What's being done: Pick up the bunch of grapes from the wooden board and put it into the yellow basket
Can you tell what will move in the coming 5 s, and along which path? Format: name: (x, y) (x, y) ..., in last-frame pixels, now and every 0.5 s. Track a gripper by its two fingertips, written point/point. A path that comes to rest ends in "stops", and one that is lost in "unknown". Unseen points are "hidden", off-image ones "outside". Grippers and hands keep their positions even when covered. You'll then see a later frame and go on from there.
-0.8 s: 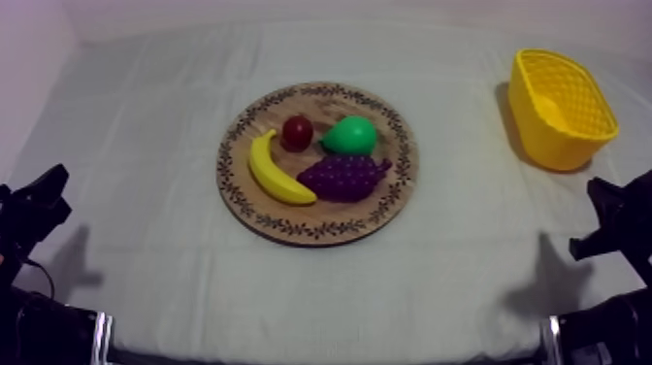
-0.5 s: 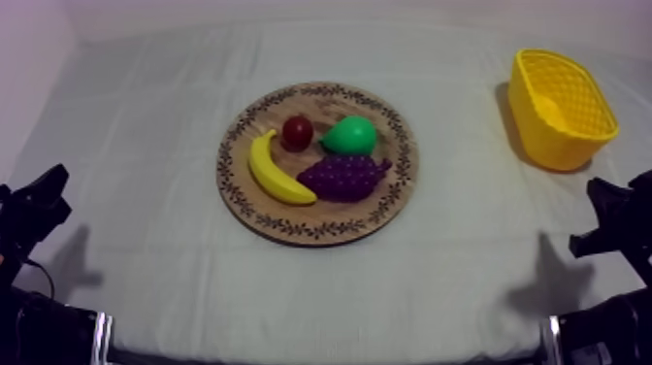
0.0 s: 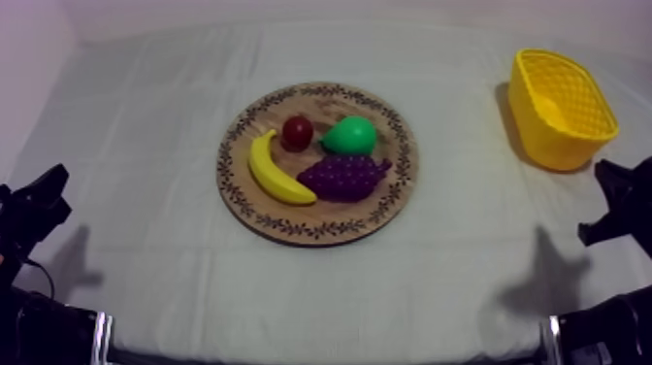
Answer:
robot's right gripper: (605, 173)/(605, 172) (617, 99)/(617, 98) (584, 13)/(584, 12) outside (422, 25)/(422, 25) (371, 76)/(373, 68) (361, 123)/(374, 53) (355, 168)/(362, 101) (347, 196)/(352, 133) (341, 195)/(349, 138) (342, 184)/(348, 145)

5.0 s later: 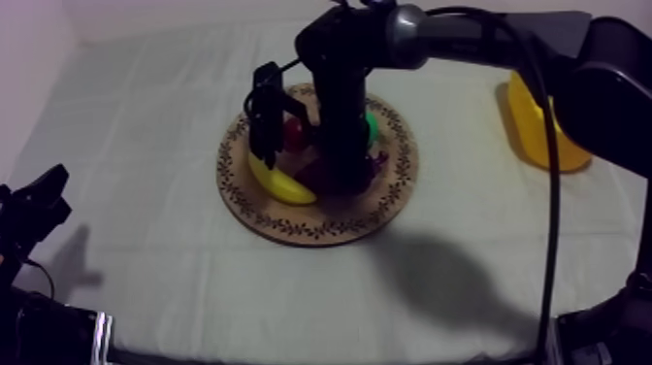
purple bunch of grapes: (339, 174) (360, 118) (381, 62) (458, 18) (530, 9) (577, 32) (571, 81) (556, 102) (552, 106) (547, 110) (547, 110)
green pear: (352, 129) (349, 140) (345, 150) (349, 142) (350, 142) (347, 147) (348, 145) (352, 136) (352, 137) stops
robot's right gripper: (342, 184)/(348, 145) (349, 165)/(355, 125) (373, 93)/(388, 53) (444, 1)/outside outside (565, 27)/(600, 27) (557, 80)/(590, 78) (538, 95)/(577, 92) (547, 80)/(592, 75) (591, 69)/(628, 66) (601, 88)/(625, 86)

